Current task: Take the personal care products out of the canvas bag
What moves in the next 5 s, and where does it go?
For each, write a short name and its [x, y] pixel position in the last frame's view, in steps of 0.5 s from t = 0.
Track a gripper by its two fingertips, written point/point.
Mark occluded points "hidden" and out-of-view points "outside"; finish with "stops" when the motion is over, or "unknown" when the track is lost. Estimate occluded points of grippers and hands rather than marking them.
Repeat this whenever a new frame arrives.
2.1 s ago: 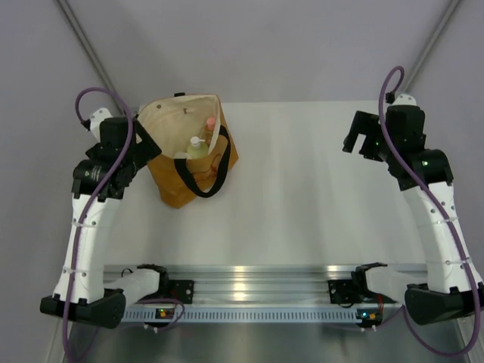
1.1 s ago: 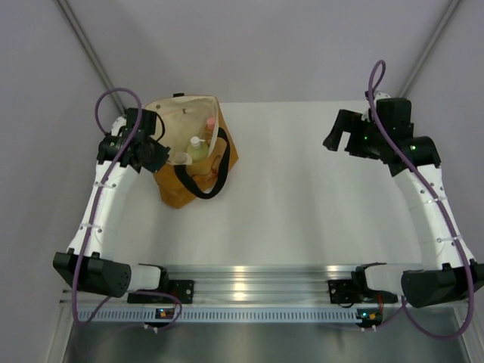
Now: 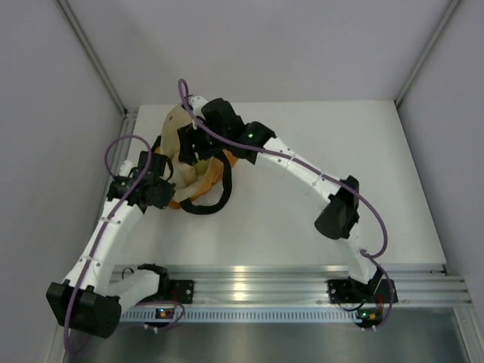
white bottle with dark cap: hidden hidden hidden hidden hidden hidden hidden hidden hidden [174, 147] [221, 116]
robot's left gripper: [171, 196]/[171, 196] [170, 198]/[170, 197] [164, 197]/[164, 197] [164, 199]/[164, 199] [164, 200]/[164, 199] [164, 200]/[164, 199] [164, 200]/[164, 200] [164, 200]/[164, 200] [164, 199]/[164, 198] [163, 197]/[163, 197] [163, 191]/[163, 190]
robot's right gripper: [179, 160]/[193, 151] [178, 174]/[192, 163] [168, 177]/[182, 164] [162, 172]/[175, 160] [160, 175]/[173, 163] [161, 178]/[173, 167] [163, 177]/[172, 169] [164, 175]/[174, 167] [161, 162]/[171, 153] [163, 137]/[174, 129] [214, 88]/[228, 81]

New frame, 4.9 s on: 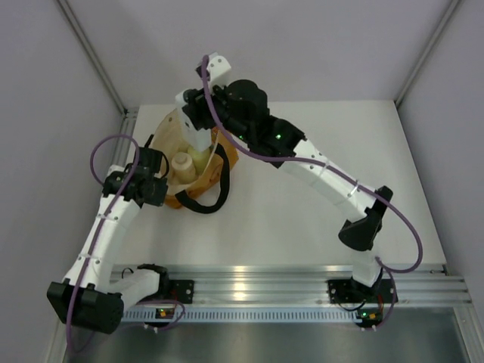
white bottle with dark cap: [194, 122] [284, 108] [284, 139] [283, 147] stops
robot's right gripper: [184, 107]/[198, 98] [276, 86]/[291, 83] [280, 124]/[292, 121] [280, 131]/[291, 129] [273, 126]/[293, 122] [252, 99]/[274, 92] [181, 129]/[197, 116] [177, 153]/[190, 143] [179, 162]/[191, 153] [177, 167]/[189, 157] [172, 165]/[185, 155]

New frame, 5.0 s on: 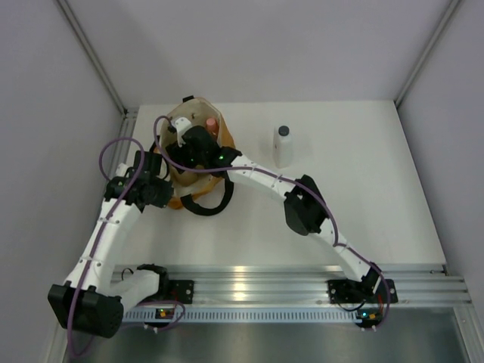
beige bottle: [185, 169] [185, 169] [185, 169] [185, 169] [185, 169] [187, 166] [188, 158] [192, 141] [216, 120] [287, 102] [333, 122]
robot's right gripper: [172, 165]/[185, 155] [172, 163]/[183, 154] [172, 163]/[183, 154] [177, 162]/[181, 159] [174, 166]/[180, 159] [178, 165]/[184, 159] [177, 152]/[184, 145] [179, 128]/[187, 121] [198, 100]/[208, 93] [282, 74]/[294, 71] [338, 106]/[348, 106]

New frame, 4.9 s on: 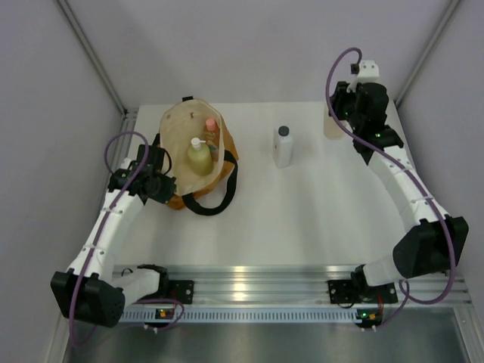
beige bottle: [334, 119] [330, 135] [324, 147] stops
robot's right gripper: [332, 98]/[343, 98] [334, 119]/[343, 120] [323, 134]/[331, 135] [321, 135]/[331, 136] [316, 124]/[337, 125] [304, 90]/[331, 88] [209, 125]/[227, 110] [188, 148]/[202, 131] [184, 138]/[196, 123] [187, 145]/[199, 131] [188, 151]/[199, 139]

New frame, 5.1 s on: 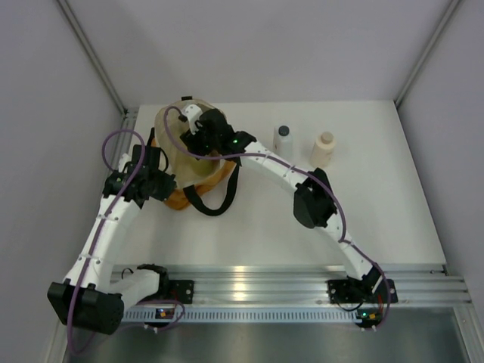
green pump bottle: [200, 157] [200, 157] [199, 158] [194, 159] [193, 146] [202, 132] [236, 119] [296, 122] [352, 143] [351, 161] [350, 166]
robot's right gripper: [189, 151]/[199, 140] [192, 150]/[197, 145] [192, 150]/[197, 145] [182, 154]/[187, 148] [180, 138]/[185, 131] [190, 118]/[196, 111] [227, 99]/[234, 93] [293, 97]/[302, 93] [356, 126]/[365, 125] [359, 150]/[367, 151] [352, 143]/[372, 146]

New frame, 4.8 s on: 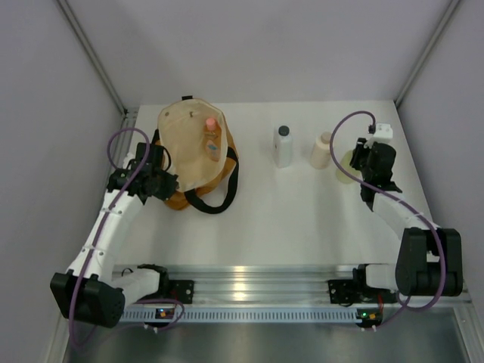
robot's right gripper: [357, 150]/[365, 151] [348, 119]/[371, 121] [244, 100]/[262, 93] [186, 129]/[202, 122] [187, 127]/[201, 123] [200, 120]/[213, 119] [204, 121]/[217, 121] [203, 124]/[217, 123] [209, 120]/[216, 120] [206, 126]/[213, 124] [204, 132]/[211, 129]

